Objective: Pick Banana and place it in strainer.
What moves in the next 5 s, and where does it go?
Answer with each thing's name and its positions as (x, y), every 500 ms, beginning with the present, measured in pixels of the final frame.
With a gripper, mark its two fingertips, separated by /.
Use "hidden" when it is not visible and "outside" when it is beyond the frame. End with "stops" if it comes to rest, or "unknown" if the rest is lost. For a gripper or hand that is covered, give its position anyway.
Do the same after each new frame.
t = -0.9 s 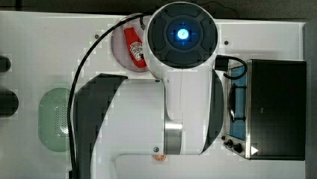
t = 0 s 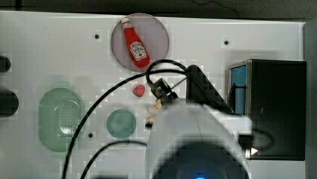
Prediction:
peeled yellow banana: (157, 112) hidden hidden hidden (157, 112) hidden hidden hidden (54, 101) (43, 126) (54, 131)
gripper: (189, 120)/(167, 90) (171, 115)/(155, 96) (168, 116)/(155, 99) (166, 113)/(153, 99) (162, 115)/(152, 104) (160, 110)/(154, 104) (166, 117)/(160, 111) (170, 91)/(162, 82) (90, 98)/(78, 89) (31, 147)/(24, 138) (38, 147)/(31, 124)

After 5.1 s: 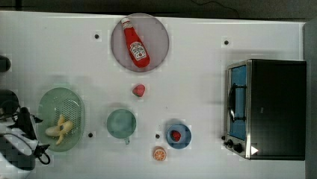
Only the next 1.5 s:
gripper: (40, 145)/(34, 121) (47, 133)/(40, 107) (93, 125)/(79, 96) (204, 127)/(189, 93)

